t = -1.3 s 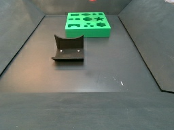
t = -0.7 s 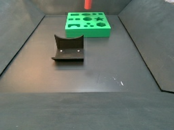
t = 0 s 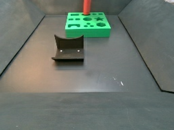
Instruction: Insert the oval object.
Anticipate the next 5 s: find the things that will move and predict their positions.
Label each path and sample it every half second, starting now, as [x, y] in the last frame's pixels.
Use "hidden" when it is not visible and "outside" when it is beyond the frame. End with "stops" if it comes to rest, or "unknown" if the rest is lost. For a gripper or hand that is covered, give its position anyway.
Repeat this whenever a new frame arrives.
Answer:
red oval peg: [87, 4] [88, 4] [88, 4] [89, 4] [88, 5] [87, 5] [86, 5] [85, 5] [86, 6] [88, 8] [90, 8]

